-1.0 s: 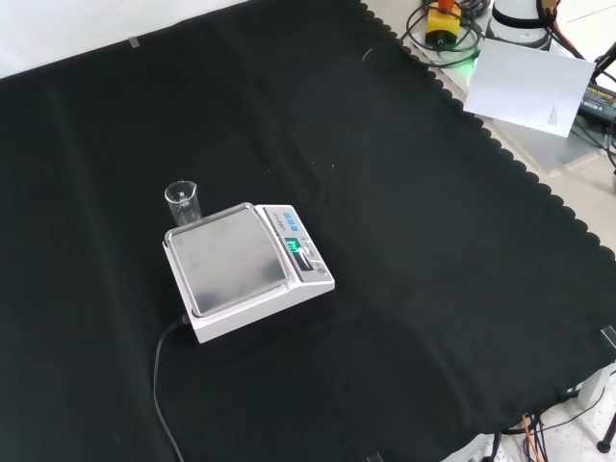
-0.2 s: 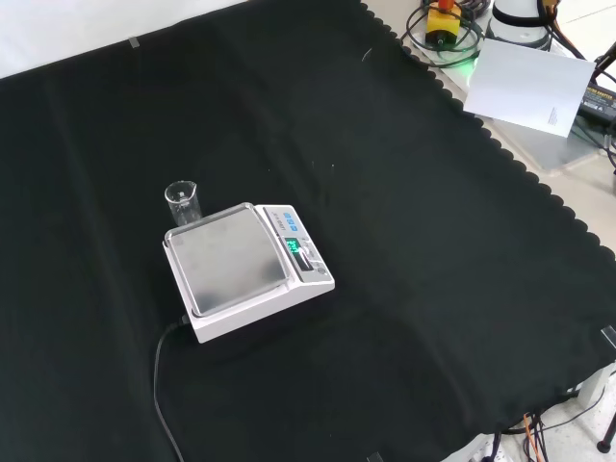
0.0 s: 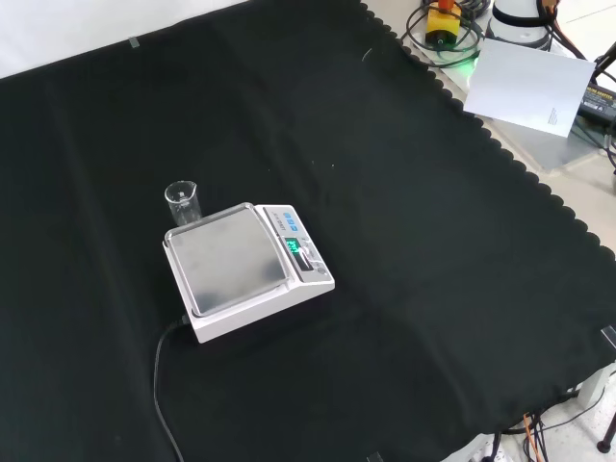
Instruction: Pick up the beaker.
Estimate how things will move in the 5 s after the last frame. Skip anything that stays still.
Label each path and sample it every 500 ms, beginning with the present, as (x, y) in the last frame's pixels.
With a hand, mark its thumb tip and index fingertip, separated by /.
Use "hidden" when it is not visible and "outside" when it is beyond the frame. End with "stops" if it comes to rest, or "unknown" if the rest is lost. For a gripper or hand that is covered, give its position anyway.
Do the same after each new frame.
white robot hand: outside outside outside (307, 69)/(252, 65) (290, 109)/(234, 110) (267, 136)/(210, 141) (239, 146)/(185, 151) (224, 157)/(169, 164) (225, 165)/(166, 178) (226, 174)/(163, 191) (225, 178)/(162, 197)

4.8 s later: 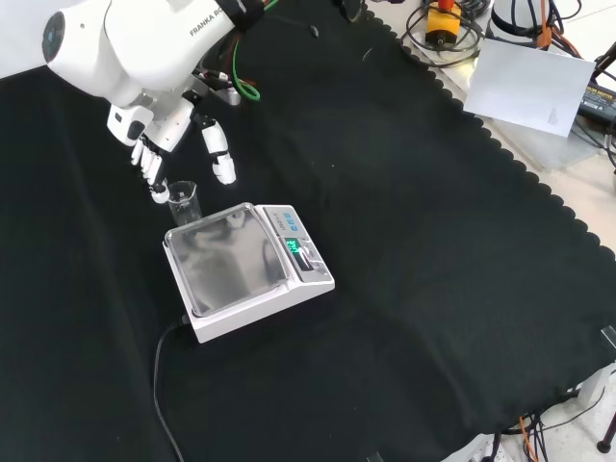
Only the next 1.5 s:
clear glass beaker: (184, 204) (186, 192) (188, 179) (190, 167)
white robot hand: (227, 179)/(161, 199) (222, 176)/(165, 193) (217, 173)/(169, 187) (212, 169)/(173, 181)

